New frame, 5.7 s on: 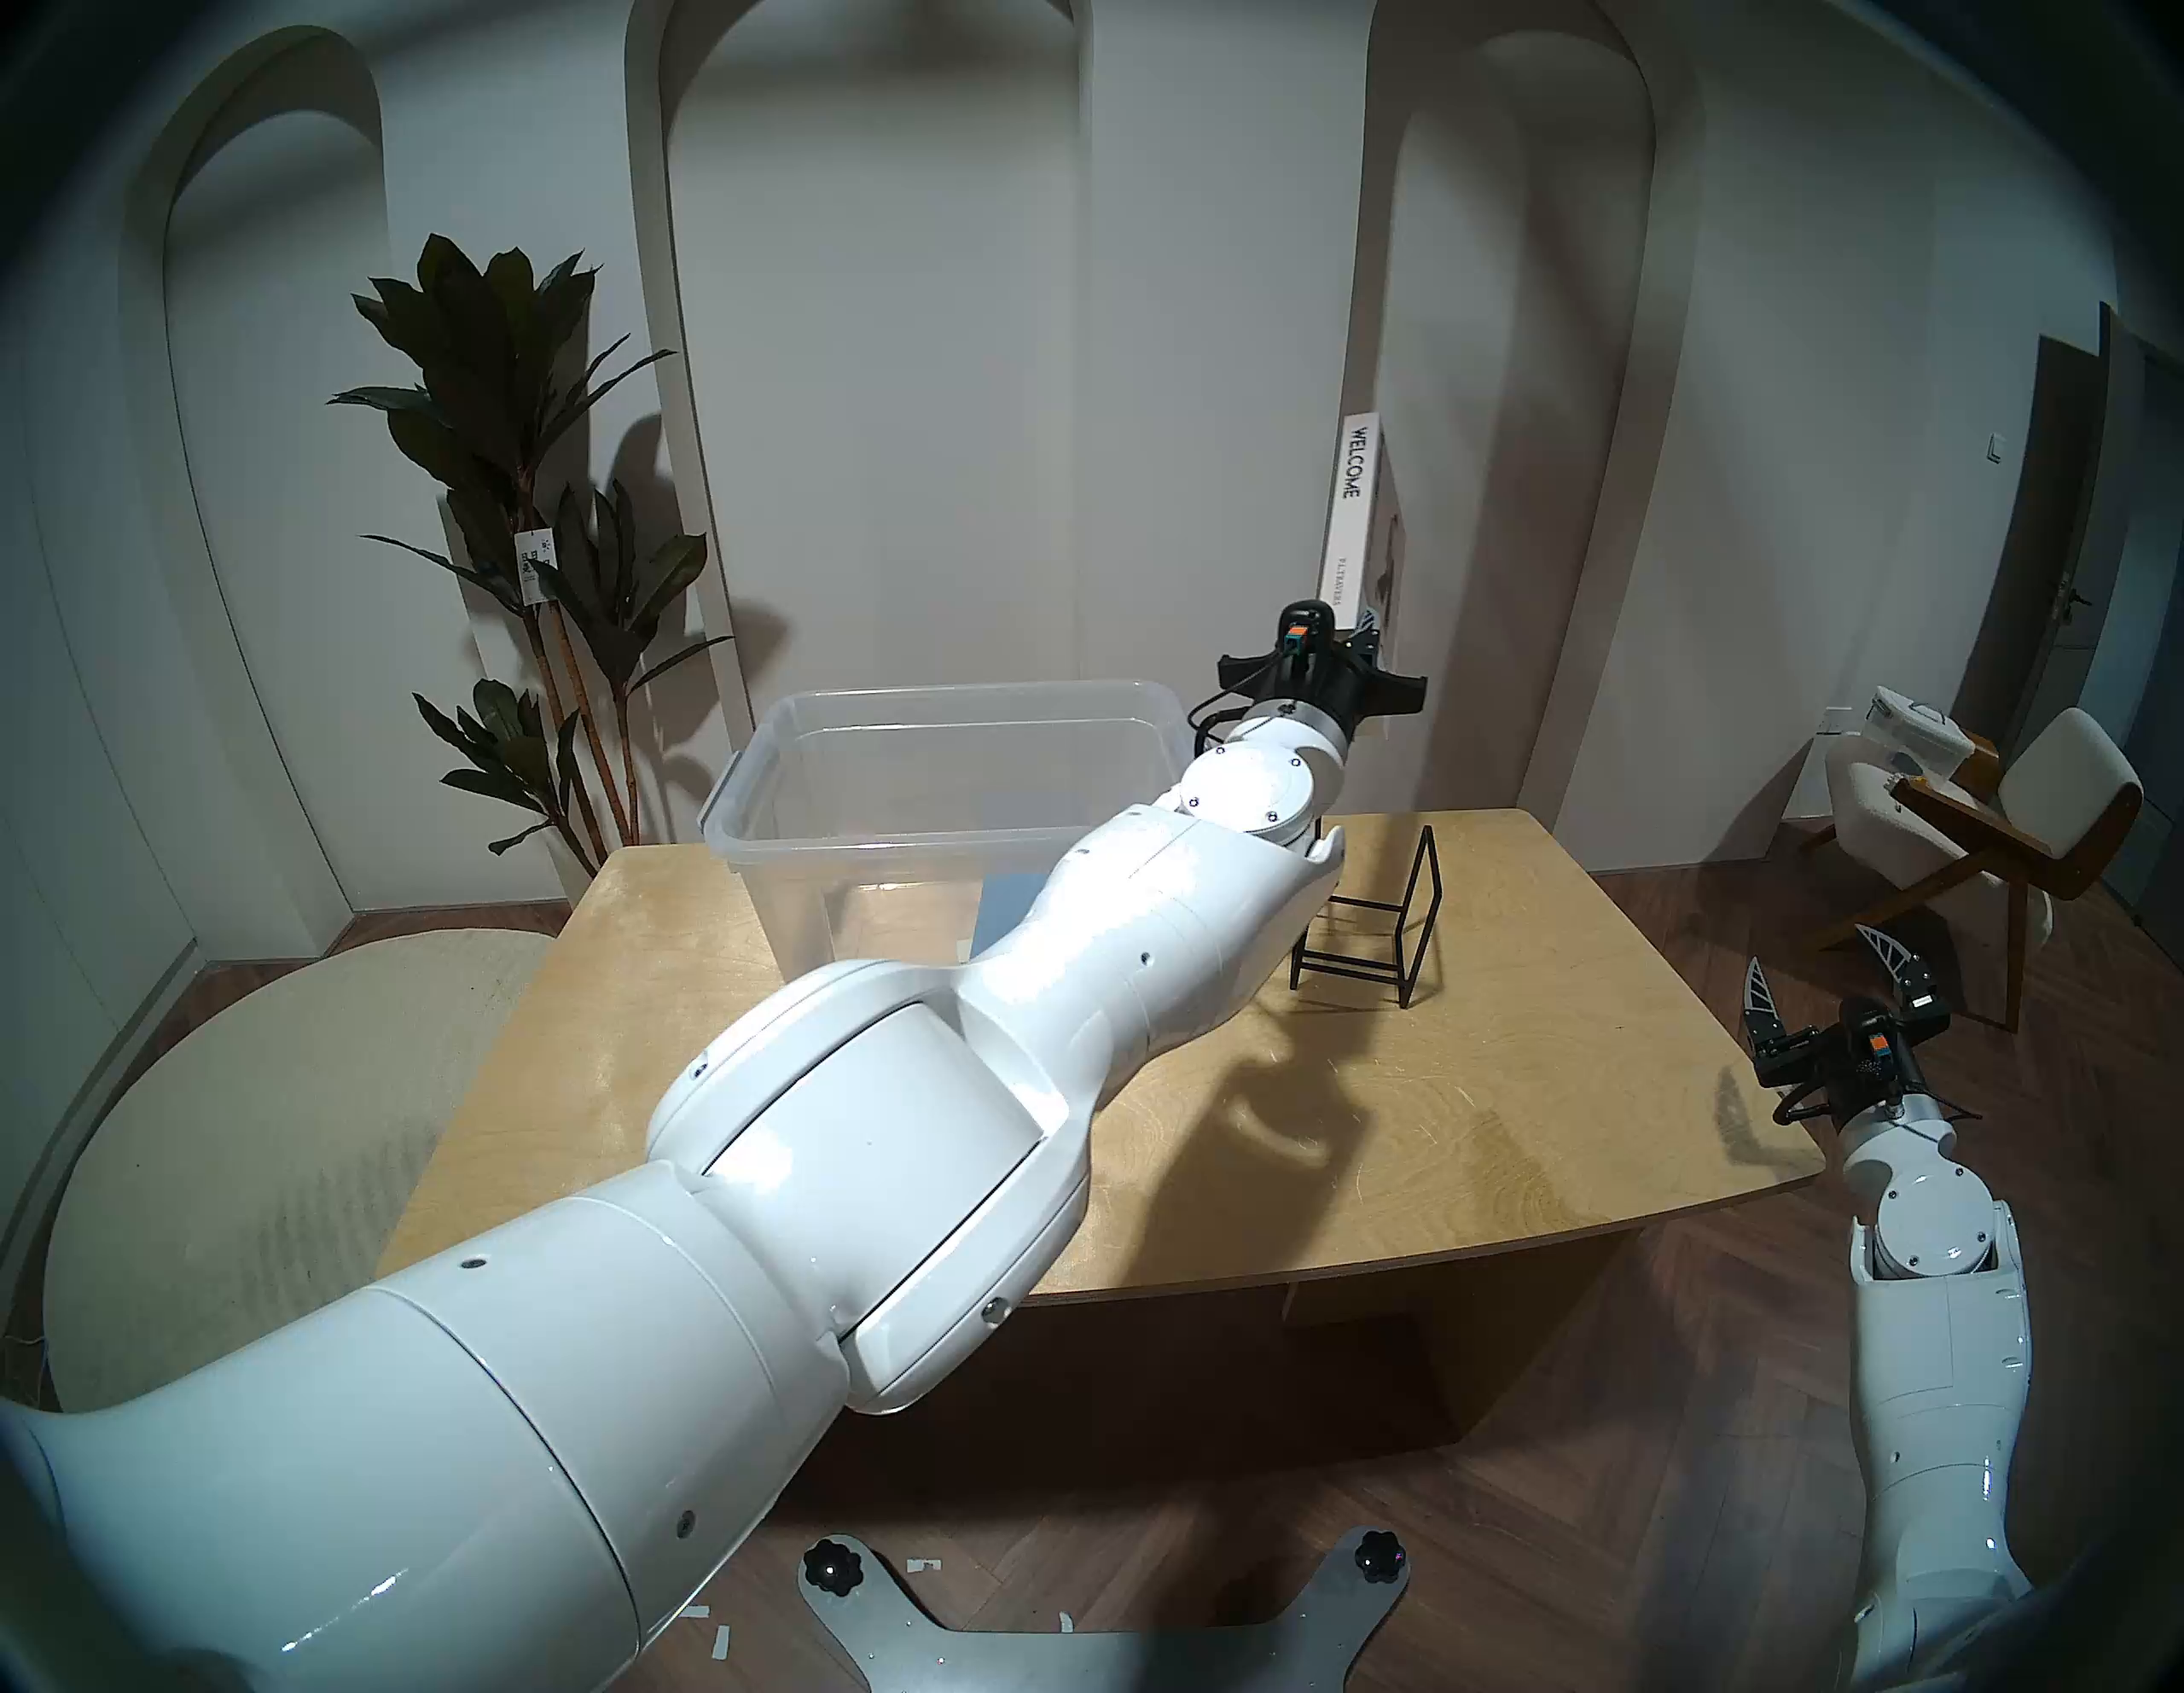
white WELCOME book: (1358, 567) (1256, 495) (1198, 437) (1121, 424) (1053, 411) (985, 390) (924, 398) (891, 401) (911, 460) (932, 519) (880, 563)
robot's left gripper: (1322, 603)/(1352, 606) (1222, 548)/(1252, 548) (1162, 509)/(1193, 506) (1089, 496)/(1120, 491) (1025, 492)/(1056, 487) (956, 484)/(989, 484) (862, 498)/(895, 506) (836, 483)/(868, 502) (877, 554)/(897, 581) (841, 591)/(846, 614) (796, 616)/(794, 637)

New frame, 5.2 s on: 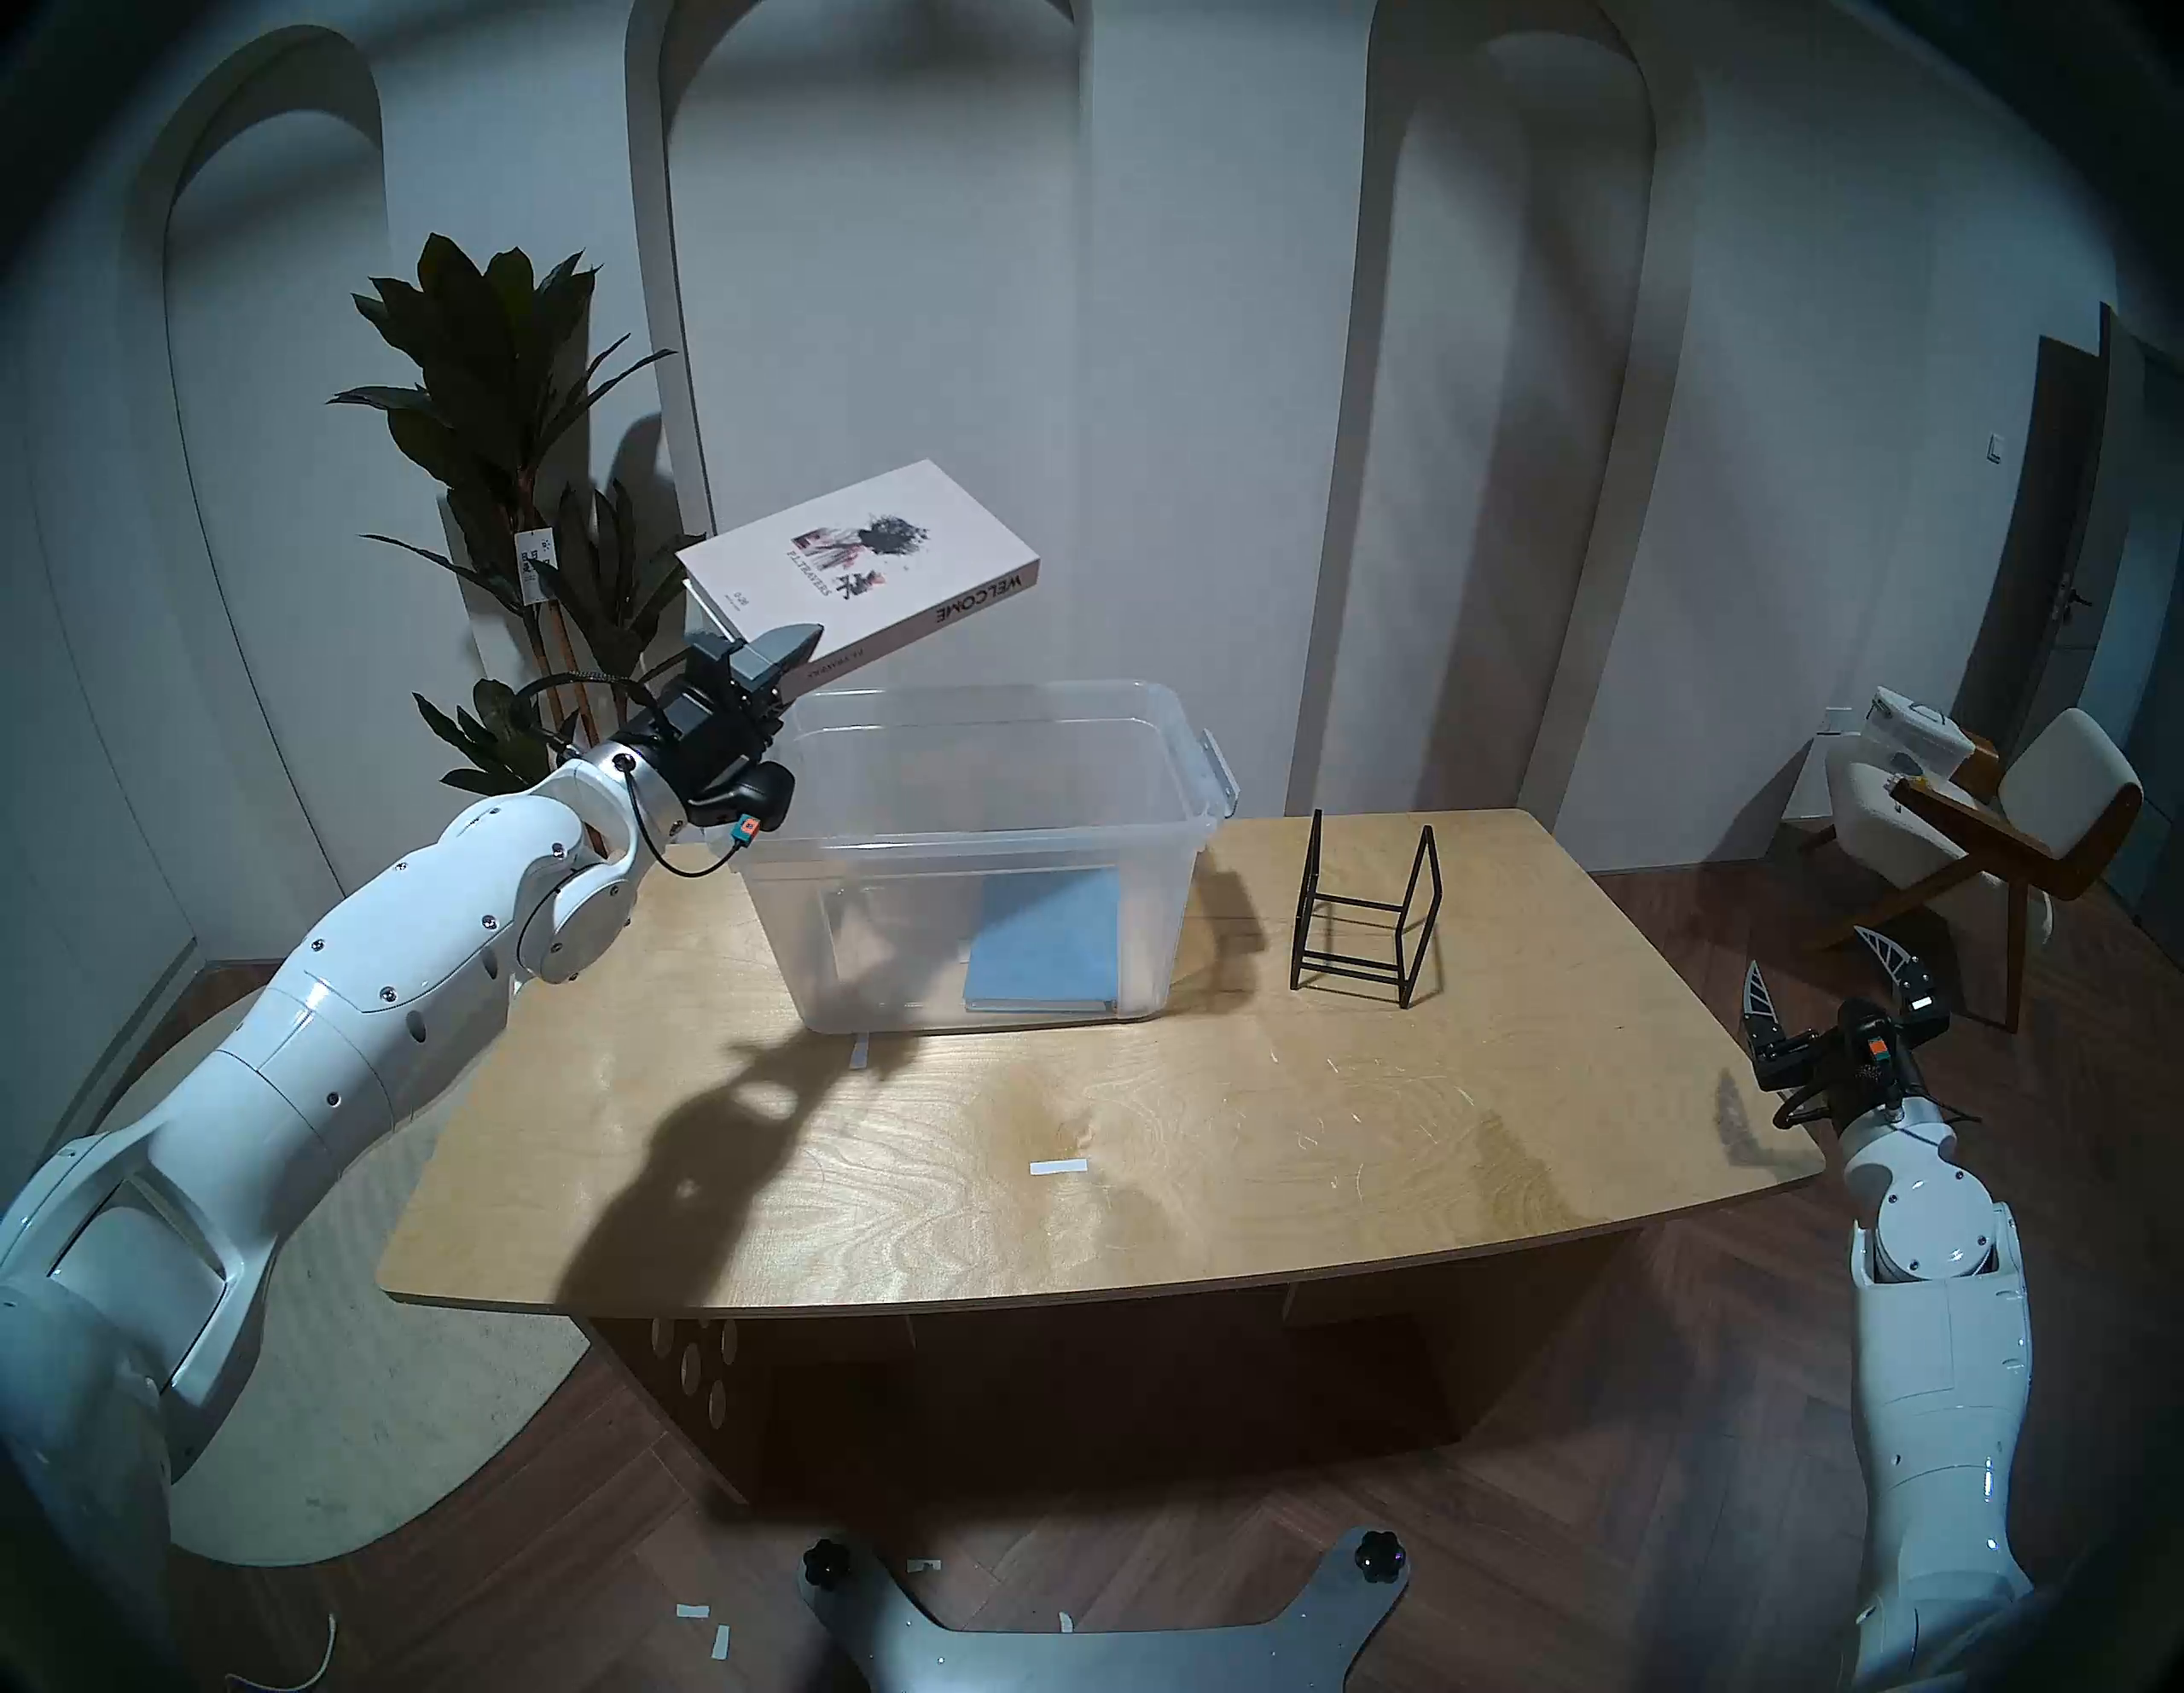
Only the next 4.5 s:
white WELCOME book: (860, 580) (947, 628) (908, 653) (936, 693) (958, 704) (977, 704) (990, 696) (1003, 700) (1003, 813) (958, 922)
robot's left gripper: (795, 632)/(794, 653) (867, 679)/(863, 701) (812, 679)/(809, 704) (855, 718)/(850, 741) (876, 732)/(870, 754) (884, 734)/(878, 756) (900, 719)/(893, 741) (912, 715)/(905, 737) (925, 719)/(916, 741) (907, 578)/(874, 654)

